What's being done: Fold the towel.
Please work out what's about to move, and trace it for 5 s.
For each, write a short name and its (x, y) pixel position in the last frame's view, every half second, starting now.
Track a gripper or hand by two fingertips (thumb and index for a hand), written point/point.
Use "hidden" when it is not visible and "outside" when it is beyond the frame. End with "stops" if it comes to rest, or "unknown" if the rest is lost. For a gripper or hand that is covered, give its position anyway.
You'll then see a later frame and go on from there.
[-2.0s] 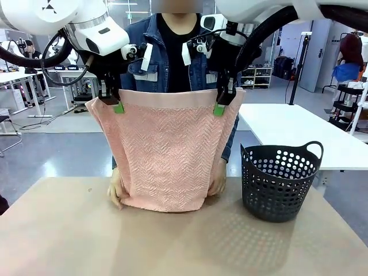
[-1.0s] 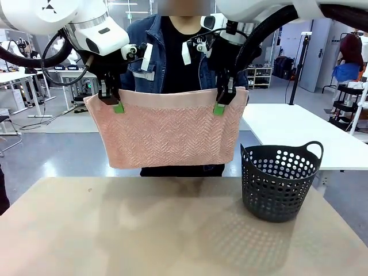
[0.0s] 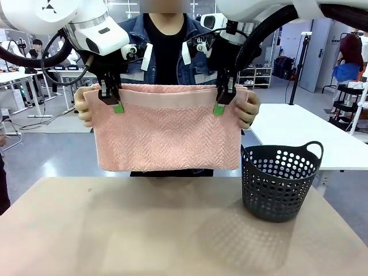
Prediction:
pink towel: (167, 128) (168, 127) (168, 127) (169, 126) (170, 124) (173, 124) (172, 123) (166, 132) (158, 168) (156, 205) (156, 214)
hand on the left: (98, 87)/(92, 98) (97, 87)/(96, 98) (96, 87)/(100, 99) (98, 86)/(103, 97) (100, 85)/(105, 95) (102, 85)/(106, 95) (100, 87)/(106, 97) (99, 103)/(105, 111) (98, 152)/(98, 159) (108, 189)/(98, 194) (124, 189)/(111, 193)
hand on the right: (241, 91)/(235, 102) (241, 91)/(234, 102) (241, 91)/(234, 102) (241, 90)/(235, 100) (241, 89)/(236, 99) (243, 89)/(237, 98) (240, 88)/(233, 95) (230, 101)/(225, 107) (210, 147)/(215, 154) (208, 184)/(215, 189) (206, 192)/(211, 194)
robot's left gripper: (121, 111)/(121, 110) (121, 111)/(121, 110) (121, 111)/(121, 110) (121, 111)/(121, 110) (120, 112)/(121, 108) (117, 113)/(122, 94) (115, 105)/(119, 85) (71, 47)/(55, 34) outside outside outside
robot's right gripper: (217, 113)/(217, 114) (217, 113)/(217, 114) (217, 113)/(217, 114) (217, 113)/(217, 114) (217, 110)/(217, 117) (221, 98)/(222, 114) (224, 86)/(225, 103) (285, 37)/(278, 48) (349, 23)/(324, 25) (349, 28)/(323, 31) (350, 26)/(323, 29)

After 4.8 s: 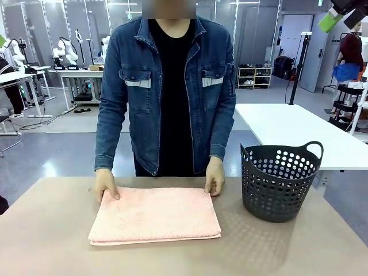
pink towel: (156, 215) (156, 212) (189, 212) (182, 220) (177, 230) (175, 235) stops
black perforated basket: (279, 182) (279, 182) (279, 182) (279, 182) (279, 182) (279, 182) (279, 183) (265, 146) (290, 114) (295, 109) (293, 109)
hand on the left: (118, 198)/(102, 201) (133, 174)/(125, 181) (202, 187)/(202, 196) (153, 173)/(152, 179) (134, 173)/(131, 178) (141, 178)/(136, 185) (138, 179)/(132, 186) (159, 179)/(154, 186) (222, 167)/(216, 172) (235, 165)/(230, 169) (234, 166)/(230, 169)
hand on the right: (206, 192)/(212, 194) (205, 191)/(210, 193) (206, 188)/(209, 192) (195, 196)/(206, 202) (193, 200)/(203, 207) (222, 184)/(222, 192) (259, 142)/(263, 152) (261, 121)/(266, 128) (272, 101)/(272, 108) outside outside
robot's left gripper: outside outside outside outside outside outside outside (41, 92)/(11, 96) (78, 159)/(55, 171) (116, 190)/(97, 206) (138, 204)/(120, 221)

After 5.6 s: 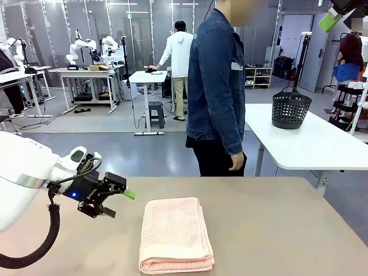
pink towel: (175, 235) (175, 235) (176, 235) (178, 234) (160, 233) (129, 231) (93, 229) (46, 228) (38, 226) stops
hand on the left: (233, 167)/(231, 170) (235, 166)/(232, 170) (237, 170)/(238, 175) (236, 164)/(236, 169) (235, 156)/(232, 161) (236, 152)/(232, 157) (236, 151)/(232, 155) (237, 156)/(233, 160) stops
robot's left gripper: (134, 198)/(116, 215) (146, 203)/(129, 219) (160, 219)/(145, 235) (166, 229)/(165, 230) (166, 223)/(161, 229) (142, 218)/(142, 219) (84, 218)/(82, 220) (34, 218)/(31, 220) (31, 209)/(17, 219) (28, 203)/(12, 212) (30, 200)/(8, 210)

